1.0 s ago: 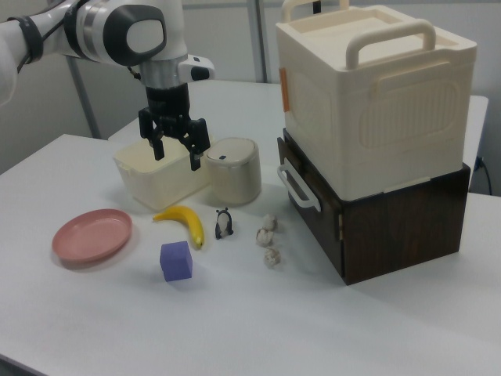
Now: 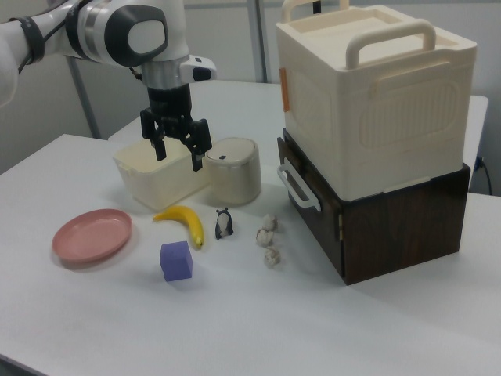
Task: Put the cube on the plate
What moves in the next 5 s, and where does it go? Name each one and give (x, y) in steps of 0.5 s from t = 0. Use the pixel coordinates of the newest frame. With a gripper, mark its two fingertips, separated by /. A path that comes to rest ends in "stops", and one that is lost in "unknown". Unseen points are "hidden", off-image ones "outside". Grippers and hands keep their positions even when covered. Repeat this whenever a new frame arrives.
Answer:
gripper: (197, 170)/(164, 161) (198, 170)/(164, 161) (199, 170)/(166, 162) (199, 171)/(166, 163) (193, 184)/(160, 176) (197, 203)/(160, 200) (195, 231)/(157, 236) (191, 241)/(153, 247) (189, 243)/(154, 249) (186, 256)/(154, 262) (178, 243)/(152, 247)

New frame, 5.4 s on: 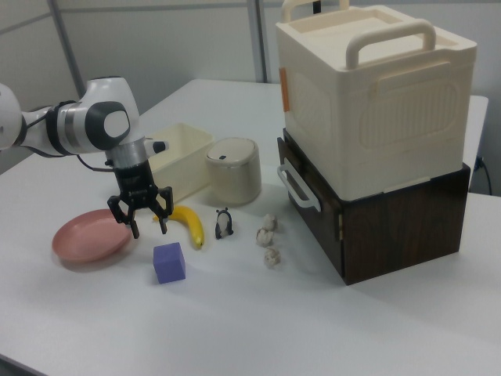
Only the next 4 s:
purple cube: (169, 262) (169, 262) (154, 249) (139, 234) (122, 222) (104, 218) (92, 217) (87, 221) (84, 223)
gripper: (165, 233)/(139, 238) (186, 238)/(149, 246) (185, 266)/(154, 272) (172, 247)/(150, 249) (124, 230)/(104, 229) (103, 220)/(79, 218) (109, 211)/(81, 207) (151, 183)/(121, 177) (188, 181)/(157, 172)

